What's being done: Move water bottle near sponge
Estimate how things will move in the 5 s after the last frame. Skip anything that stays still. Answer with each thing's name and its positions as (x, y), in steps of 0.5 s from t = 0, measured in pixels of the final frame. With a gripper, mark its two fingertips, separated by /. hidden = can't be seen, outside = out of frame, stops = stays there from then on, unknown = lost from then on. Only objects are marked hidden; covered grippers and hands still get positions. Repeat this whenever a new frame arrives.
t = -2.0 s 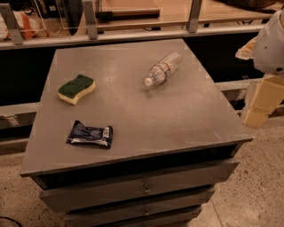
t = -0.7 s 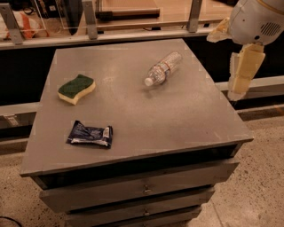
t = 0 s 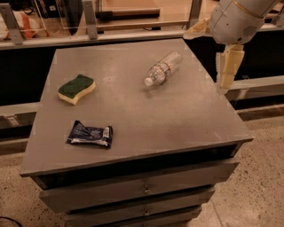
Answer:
clear plastic water bottle: (164, 69) (164, 69) (164, 69) (164, 69) (164, 69) (164, 69) (164, 69) (164, 69) (164, 69) (165, 68) (169, 66)
robot gripper with yellow fingers: (184, 37)/(221, 93) (182, 35)/(220, 90) (182, 31)/(218, 86) (173, 25)/(211, 75) (165, 24)/(205, 68) (156, 32)/(199, 69) (147, 40)/(192, 69) (146, 47)/(188, 72) (148, 56)/(186, 75) (155, 64)/(179, 75) (160, 63)/(179, 73)

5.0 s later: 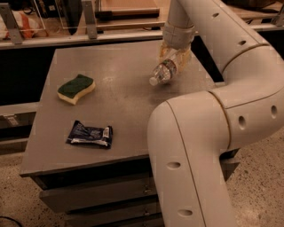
clear plastic water bottle: (169, 66) (167, 57) (165, 52) (155, 59) (144, 72) (136, 75) (132, 74) (120, 73) (109, 71) (102, 75) (98, 80)
robot gripper with yellow fingers: (160, 63)/(179, 73) (157, 53)/(177, 67) (154, 47)/(173, 65) (145, 52)/(164, 71) (134, 63)/(153, 83) (127, 65)/(145, 86) (124, 65)/(142, 86) (111, 63)/(129, 83) (99, 61)/(117, 80) (91, 65)/(111, 84) (87, 70)/(106, 88)

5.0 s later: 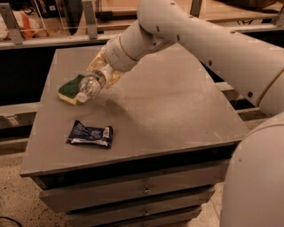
clear plastic water bottle: (98, 80) (97, 86) (97, 87) (96, 88) (94, 88) stops
robot gripper with yellow fingers: (87, 70)/(106, 88) (87, 77)/(106, 94) (87, 78)/(105, 95) (86, 79)/(104, 96) (83, 78)/(102, 96) (74, 63)/(106, 96) (71, 58)/(107, 96) stops

